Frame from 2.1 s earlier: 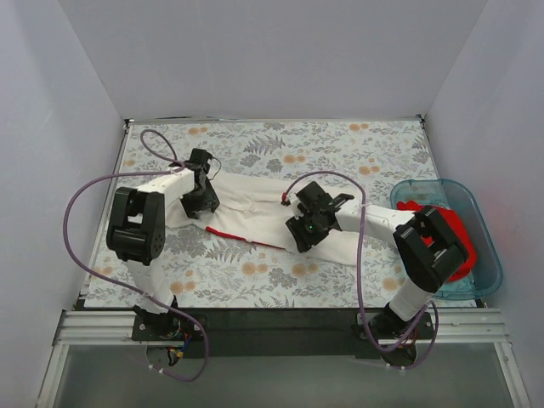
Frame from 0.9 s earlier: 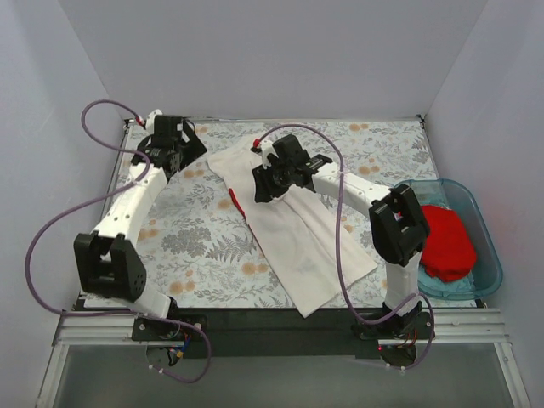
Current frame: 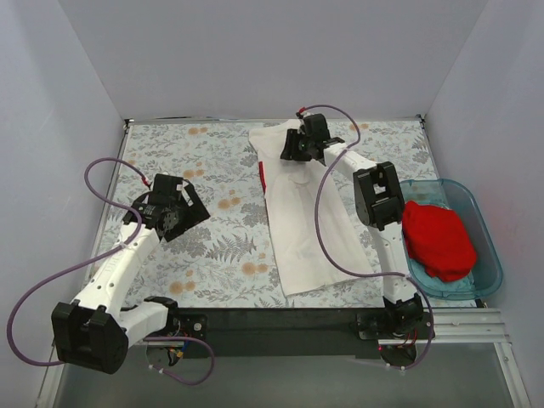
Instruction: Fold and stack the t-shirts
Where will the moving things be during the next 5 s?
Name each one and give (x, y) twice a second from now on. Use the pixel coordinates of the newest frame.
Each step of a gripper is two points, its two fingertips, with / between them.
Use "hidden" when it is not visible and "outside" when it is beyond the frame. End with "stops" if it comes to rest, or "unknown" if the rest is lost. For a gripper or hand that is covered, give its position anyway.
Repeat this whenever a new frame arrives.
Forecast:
white t-shirt with red Coca-Cola print: (308, 212) (305, 211) (302, 210) (295, 215) (292, 218) stops
robot's left gripper: (183, 231)/(207, 216) (191, 230)/(215, 216) (199, 237)/(221, 223) (197, 240)/(219, 225) (215, 251)/(237, 237) (240, 266)/(261, 257) (247, 271)/(268, 265) (249, 273)/(270, 268) stops
robot's right gripper: (280, 157)/(290, 157) (284, 196)/(294, 193) (285, 275)/(292, 270) (250, 285)/(256, 280) (292, 252)/(300, 247) (308, 224)/(313, 223) (301, 224)/(305, 224) (303, 224)/(305, 224) (304, 225)/(304, 225) (299, 224)/(299, 224) (298, 231)/(303, 230)

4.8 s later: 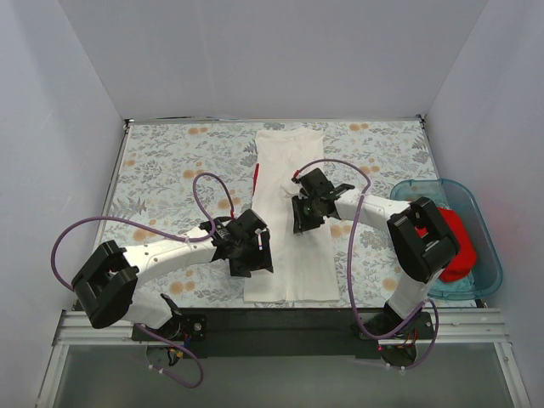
white t-shirt with red Coca-Cola print: (291, 218) (291, 218) (291, 218) (291, 218) (291, 218) (290, 218) (289, 219) (288, 220) (286, 202) (286, 193) (286, 191)
robot's left gripper: (251, 275)/(272, 271) (251, 274)/(273, 270) (238, 276)/(260, 271) (234, 285)/(256, 281) (236, 290)/(257, 287) (241, 296)/(254, 295) (248, 299)/(251, 299) (252, 301)/(255, 300) (251, 221)/(253, 220) (247, 196)/(249, 196) (242, 202)/(254, 200)
robot's right gripper: (295, 231)/(299, 230) (305, 254)/(310, 253) (319, 270)/(330, 268) (333, 294)/(344, 293) (334, 295)/(335, 295) (334, 295)/(334, 295) (335, 295)/(335, 295) (330, 283)/(330, 283) (328, 214)/(328, 214) (330, 197)/(330, 197) (322, 195)/(328, 194)

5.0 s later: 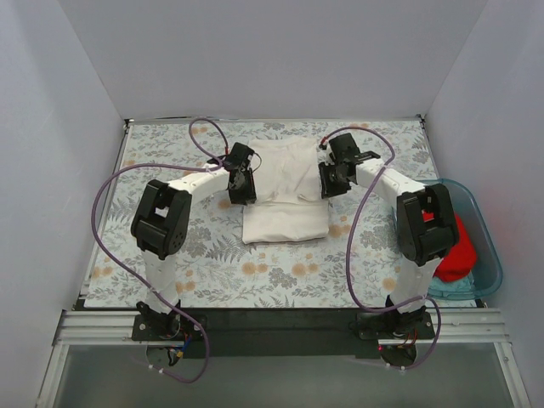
white t-shirt with red Coca-Cola print: (286, 191) (285, 193) (283, 194) (282, 197) (280, 201) stops
robot's left gripper: (244, 203)/(252, 201) (260, 200)/(270, 199) (271, 234)/(278, 233) (264, 248)/(274, 247) (255, 246)/(261, 245) (252, 257)/(256, 256) (249, 260)/(255, 258) (243, 218)/(247, 216) (240, 203)/(243, 201) (250, 213)/(255, 210) (244, 250)/(248, 248)
robot's right gripper: (323, 196)/(327, 195) (315, 191)/(316, 191) (304, 212)/(305, 212) (299, 176)/(301, 175) (266, 216)/(268, 214) (258, 228)/(260, 227) (260, 180)/(263, 179) (292, 191)/(295, 190) (309, 198)/(311, 199) (297, 219)/(299, 219) (314, 252)/(316, 254)

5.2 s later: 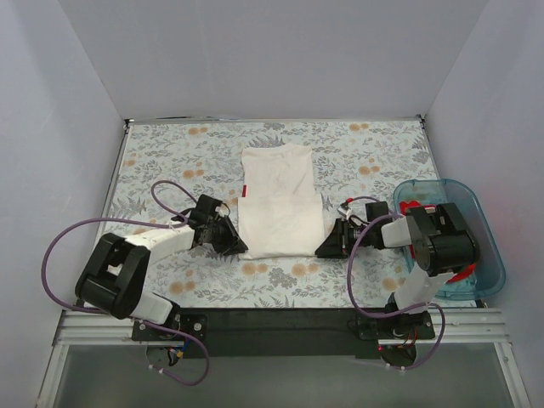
white t-shirt with red Coca-Cola print: (280, 202) (280, 202) (280, 202) (280, 202) (280, 202) (280, 202) (280, 202) (280, 202) (280, 202) (279, 212) (277, 236)
robot's left gripper: (244, 251)/(247, 248) (244, 249)/(249, 246) (242, 255)/(245, 253) (215, 249)/(238, 239) (215, 256)/(238, 248) (219, 256)/(242, 249) (225, 257)/(247, 251) (240, 260)/(252, 258) (243, 261)/(250, 260) (243, 282)/(246, 282) (243, 295)/(245, 294)
robot's right gripper: (315, 251)/(317, 253) (292, 241)/(295, 241) (288, 252)/(291, 253) (314, 235)/(325, 234) (319, 253)/(331, 252) (321, 253)/(329, 252) (324, 253)/(324, 253) (324, 253)/(324, 253) (324, 253)/(324, 253) (322, 276)/(322, 276) (323, 284)/(323, 284)

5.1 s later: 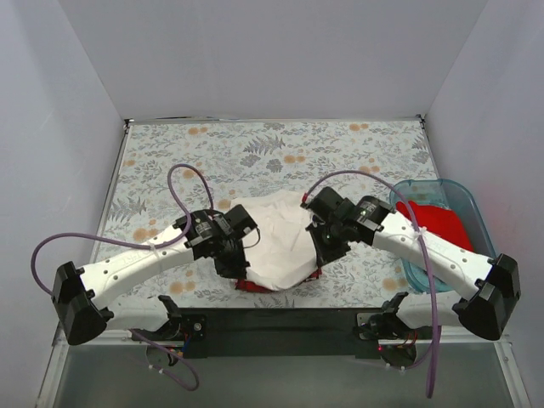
white t-shirt with red Coca-Cola print: (277, 241) (275, 228) (274, 222) (273, 219) (273, 216) (272, 215) (270, 213) (266, 209) stops
robot's left gripper: (243, 278)/(245, 277) (236, 233)/(239, 232) (233, 209)/(235, 208) (234, 204)/(236, 203) (222, 197)/(241, 188) (246, 199)/(249, 198) (238, 191)/(239, 190) (231, 182)/(240, 175) (241, 219)/(245, 216) (234, 220)/(241, 215) (241, 233)/(247, 229)
robot's right gripper: (319, 264)/(319, 264) (313, 218)/(313, 218) (310, 192)/(310, 192) (307, 188)/(307, 188) (308, 185)/(315, 183) (291, 189)/(296, 188) (297, 184)/(300, 185) (297, 177)/(300, 178) (292, 207)/(295, 209) (295, 199)/(298, 200) (275, 230)/(279, 232)

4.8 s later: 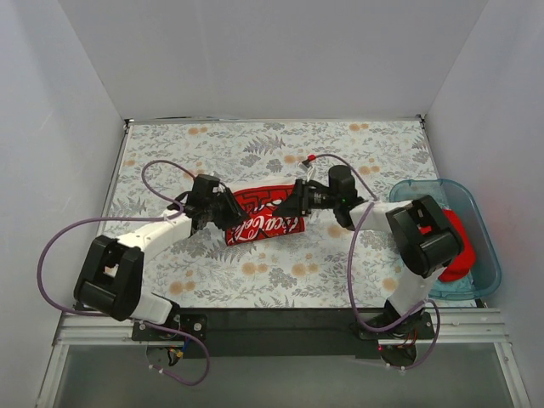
white t-shirt with red Coca-Cola print: (264, 212) (264, 212) (264, 212) (264, 212) (264, 213) (264, 213) (264, 212) (263, 212) (262, 212) (268, 209) (333, 177)
robot's left gripper: (243, 222)/(249, 217) (240, 233)/(246, 229) (235, 233)/(239, 229) (228, 233)/(231, 229) (230, 189)/(232, 186) (222, 188)/(228, 181) (189, 189)/(201, 181) (188, 207)/(202, 199) (189, 206)/(202, 199) (190, 206)/(203, 199) (193, 209)/(205, 202)
robot's right gripper: (272, 212)/(275, 212) (280, 231)/(284, 233) (254, 210)/(257, 212) (263, 216)/(267, 219) (283, 171)/(286, 175) (290, 181)/(297, 185) (296, 198)/(314, 197) (287, 218)/(306, 215) (287, 218)/(300, 214) (301, 207)/(301, 207) (372, 166)/(372, 166)

